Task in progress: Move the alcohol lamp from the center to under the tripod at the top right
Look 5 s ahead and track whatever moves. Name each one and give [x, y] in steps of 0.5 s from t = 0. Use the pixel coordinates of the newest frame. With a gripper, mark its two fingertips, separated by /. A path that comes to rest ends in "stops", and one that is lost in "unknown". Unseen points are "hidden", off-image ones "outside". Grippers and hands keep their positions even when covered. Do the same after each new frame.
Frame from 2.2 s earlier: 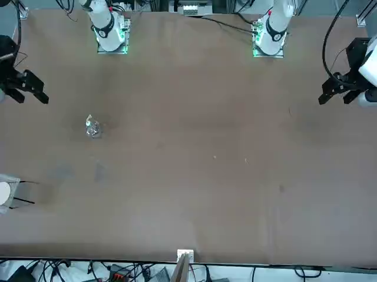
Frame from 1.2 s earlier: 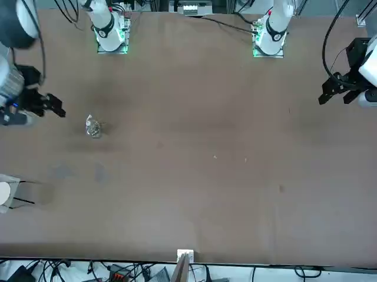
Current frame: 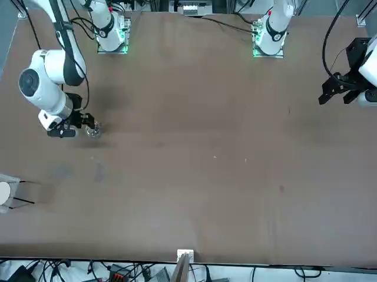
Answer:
clear glass alcohol lamp: [93, 127] [93, 127] [93, 127] [93, 127] [89, 129] [75, 133] [47, 144] [34, 158] [36, 169] stops
left gripper: [93, 127]/[80, 127] [94, 128]/[82, 127] [94, 128]/[84, 127] [94, 128]/[85, 127] [91, 129]/[82, 127] [77, 131]/[68, 130] [48, 144]/[41, 142] [35, 158]/[29, 158] [36, 171]/[30, 171] [38, 172]/[32, 172] [38, 173]/[32, 173]

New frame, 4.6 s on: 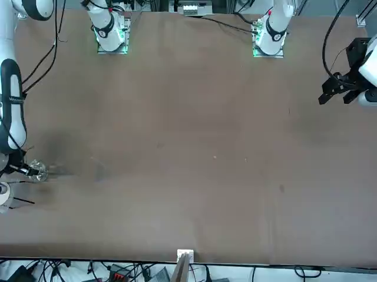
clear glass alcohol lamp: [37, 171] [37, 172] [37, 173] [37, 173] [37, 173] [37, 173] [37, 173] [37, 173] [35, 176] [33, 179] [31, 182]
left gripper: [38, 173]/[32, 173] [38, 173]/[32, 174] [37, 170]/[30, 171] [43, 157]/[36, 158] [54, 153]/[48, 151] [50, 157]/[45, 155] [47, 161]/[43, 158] [47, 165]/[43, 162] [46, 168]/[42, 166] [45, 172]/[41, 169] [42, 175]/[38, 173]

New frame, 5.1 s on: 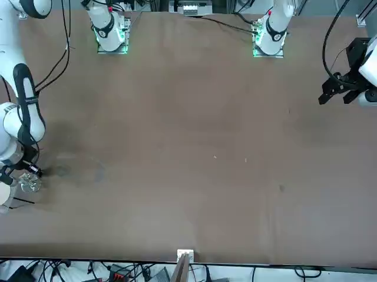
clear glass alcohol lamp: [30, 183] [27, 188] [25, 190] [23, 192] stops
left gripper: [42, 176]/[38, 173] [40, 181]/[36, 179] [37, 184]/[33, 182] [33, 185]/[29, 184] [32, 187]/[28, 185] [32, 188]/[28, 185] [35, 170]/[31, 168] [39, 146]/[35, 145] [43, 122]/[39, 122] [45, 105]/[32, 104] [46, 90]/[23, 88]

